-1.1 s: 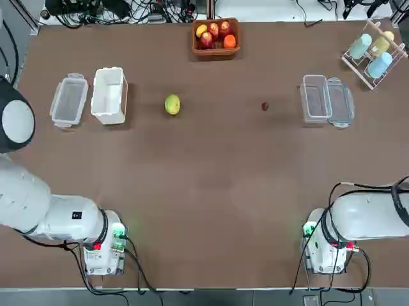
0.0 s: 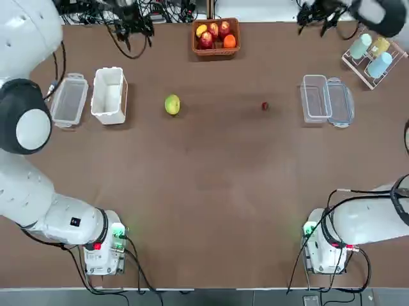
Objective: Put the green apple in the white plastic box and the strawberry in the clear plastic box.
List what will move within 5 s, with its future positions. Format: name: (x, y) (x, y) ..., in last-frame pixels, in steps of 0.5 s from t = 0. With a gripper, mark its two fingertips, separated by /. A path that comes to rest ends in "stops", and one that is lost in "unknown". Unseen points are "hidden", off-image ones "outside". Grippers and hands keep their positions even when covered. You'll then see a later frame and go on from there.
green apple: (173, 105) (173, 105) (173, 105) (172, 105) (167, 102) (146, 83) (125, 75) (103, 83) (101, 87) (104, 91) (110, 105)
small red strawberry: (265, 106) (265, 106) (265, 106) (265, 106) hidden hidden hidden (282, 84) (309, 80) (315, 88) (315, 96)
left gripper: (130, 50)/(151, 47) (151, 85)/(170, 82) (161, 101)/(178, 99) (162, 106)/(178, 105) (159, 105)/(174, 104) (139, 87)/(154, 86) (118, 79)/(134, 77) (96, 87)/(112, 84) (93, 91)/(110, 88) (93, 89)/(112, 85) (87, 71)/(109, 68)
right gripper: (299, 34)/(321, 36) (271, 84)/(288, 84) (260, 101)/(273, 102) (260, 106)/(271, 107) (259, 107)/(269, 109) (261, 107)/(268, 109) (266, 102)/(272, 103) (278, 89)/(283, 89) (307, 82)/(313, 82) (314, 90)/(320, 90) (314, 97)/(320, 97)

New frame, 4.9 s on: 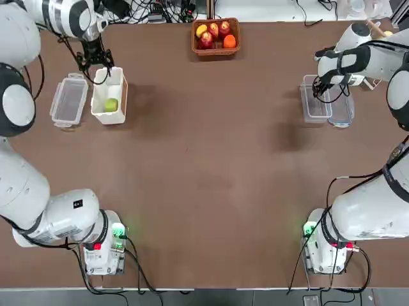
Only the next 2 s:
left gripper: (88, 77)/(110, 75) (80, 46)/(103, 44) outside outside outside
right gripper: (314, 97)/(320, 96) (313, 99)/(320, 98) (312, 99)/(321, 98) (313, 80)/(328, 78) (318, 56)/(338, 54)

